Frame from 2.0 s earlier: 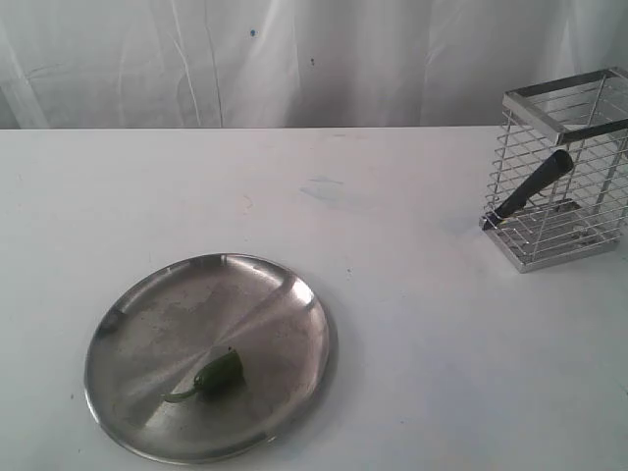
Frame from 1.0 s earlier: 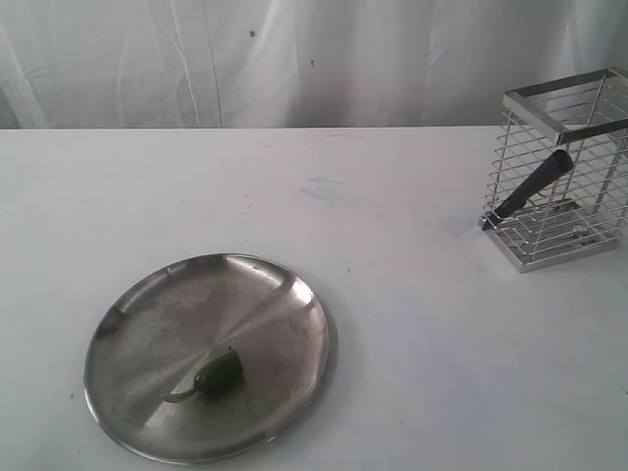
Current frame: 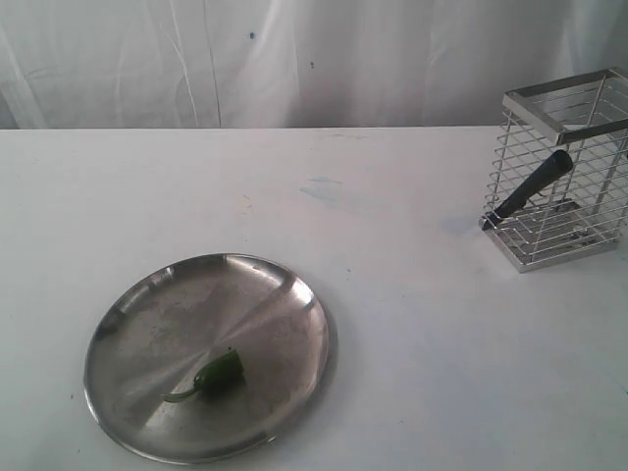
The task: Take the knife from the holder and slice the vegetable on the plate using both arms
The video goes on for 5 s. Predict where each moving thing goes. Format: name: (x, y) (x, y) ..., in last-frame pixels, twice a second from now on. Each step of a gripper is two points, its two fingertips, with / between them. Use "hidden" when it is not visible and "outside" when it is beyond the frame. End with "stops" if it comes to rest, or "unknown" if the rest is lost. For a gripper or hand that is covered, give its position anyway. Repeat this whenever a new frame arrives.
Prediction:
black knife: (528, 189) (528, 189) (528, 189) (528, 189) (531, 184) (540, 172) (524, 168) (461, 191) (433, 215) (404, 239) (391, 251)
robot's right gripper: outside (613, 201)/(613, 201) (497, 176)/(562, 173) (500, 178)/(549, 176) (534, 188)/(553, 187) (553, 158)/(573, 156) (622, 104)/outside (499, 217)/(513, 226) (463, 257)/(475, 260) (453, 261)/(464, 262) (454, 261)/(465, 261)

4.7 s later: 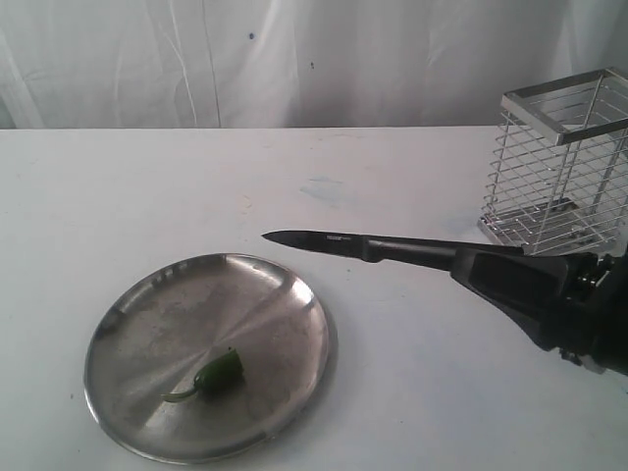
black knife: (392, 249) (390, 253) (388, 256) (370, 242) (355, 235) (360, 255) (365, 276) (361, 281) (372, 285) (377, 269) (373, 295)
robot's left gripper: outside outside outside (241, 303)/(243, 303) (358, 326)/(360, 326) (376, 277)/(379, 277) (394, 349)/(397, 350) (403, 363)/(407, 364) (391, 306)/(395, 306) (395, 298)/(398, 298) (424, 328)/(428, 329)
robot's right gripper: (454, 261)/(466, 261) (451, 262)/(462, 262) (446, 263)/(457, 264) (430, 228)/(441, 232) (425, 224)/(435, 227) (422, 271)/(432, 272) (424, 278)/(435, 278) (419, 279)/(429, 278) (425, 306)/(436, 305) (425, 332)/(436, 331) (394, 388)/(405, 387)

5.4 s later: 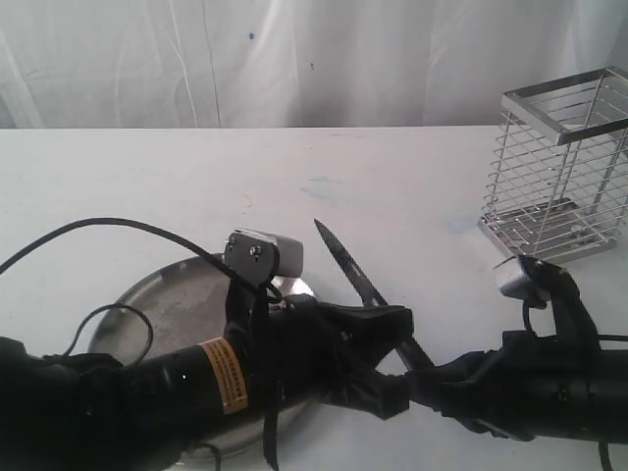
black knife: (376, 304) (398, 286) (418, 271) (420, 276) (392, 280) (349, 307) (306, 334) (268, 356) (255, 361) (249, 379) (248, 380)
robot's left gripper: (414, 323)/(418, 324) (355, 335)/(359, 335) (423, 319)/(427, 319) (361, 321)/(365, 322) (208, 222)/(212, 225) (138, 213)/(142, 215) (162, 204)/(166, 206) (170, 253)/(174, 254) (200, 274)/(203, 275) (201, 271)/(205, 272) (194, 281)/(197, 283)
robot's right gripper: (401, 388)/(414, 386) (375, 389)/(386, 384) (370, 404)/(381, 400) (384, 393)/(397, 390) (395, 417)/(411, 410) (354, 444)/(373, 434) outside/(349, 468) outside/(340, 464) outside outside outside

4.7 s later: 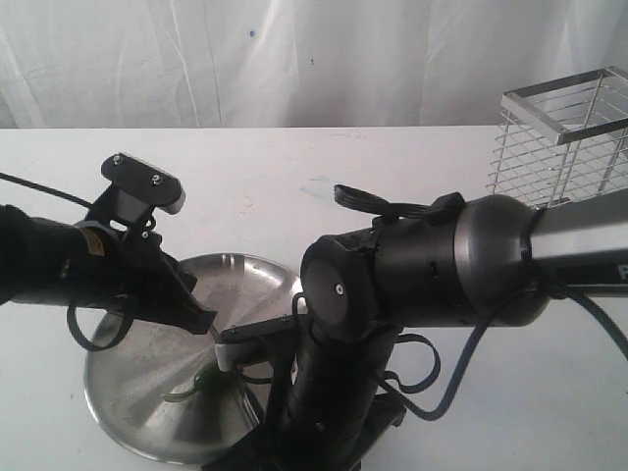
black knife: (246, 388) (249, 375) (250, 383) (249, 381) (248, 381) (247, 380) (246, 379) (246, 379) (244, 379) (241, 380) (239, 381)
robot's left gripper: (195, 282)/(199, 283) (191, 288)/(195, 289) (204, 282)/(208, 283) (201, 290)/(204, 291) (210, 282)/(214, 283) (210, 287)/(213, 286) (235, 281)/(238, 280) (240, 281)/(243, 280) (248, 307)/(251, 307) (243, 328)/(246, 328) (247, 328)/(250, 328)

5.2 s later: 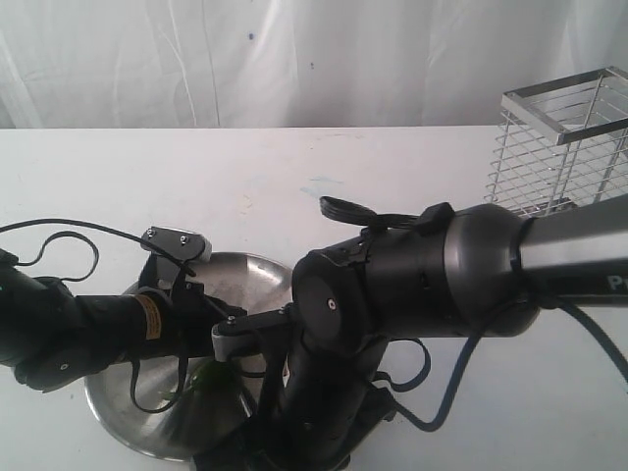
black knife: (239, 381) (237, 381) (237, 381) (237, 381) (239, 382) (245, 386) (250, 389) stops
green pepper: (208, 375) (206, 376) (205, 376) (205, 377) (207, 378) (211, 379) (216, 375) (221, 369) (225, 367) (222, 373) (218, 380)
robot's left gripper: (247, 328)/(250, 328) (247, 326)/(250, 327) (215, 311)/(218, 312) (228, 326)/(231, 326) (240, 344)/(243, 344) (239, 340)/(242, 340) (232, 343)/(235, 343) (249, 343)/(252, 343) (254, 335)/(256, 335) (265, 333)/(268, 333) (255, 320)/(258, 321)

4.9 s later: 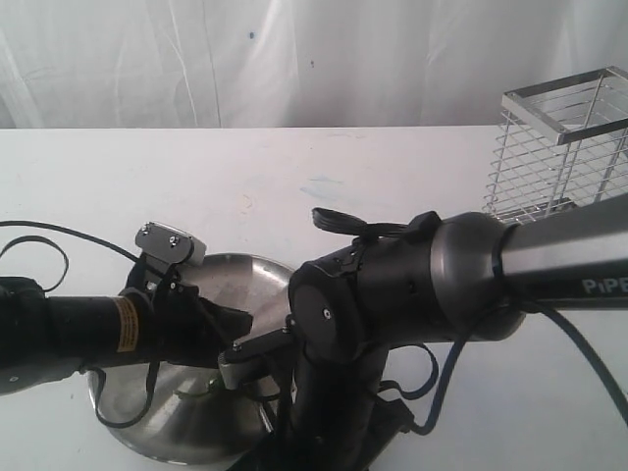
black knife: (253, 392) (252, 394) (253, 400) (257, 413) (256, 410) (250, 390) (243, 361) (293, 297) (302, 287) (297, 295) (285, 315)
green pepper: (219, 380) (216, 384) (215, 391) (216, 411) (213, 407) (214, 398) (216, 388) (220, 383) (217, 377) (211, 365) (203, 349)
robot's left gripper: (257, 325)/(259, 326) (254, 330)/(257, 331) (259, 350)/(262, 351) (246, 372)/(249, 372) (208, 329)/(211, 330) (204, 350)/(207, 350) (214, 353)/(217, 354) (216, 351)/(227, 358) (224, 380)/(248, 405) (197, 327)/(214, 351) (199, 314)/(228, 358)
robot's right gripper: outside outside outside outside outside outside outside/(290, 464) (326, 392)/(346, 383) (337, 391)/(357, 382) (338, 393)/(358, 384) (334, 425)/(354, 416)

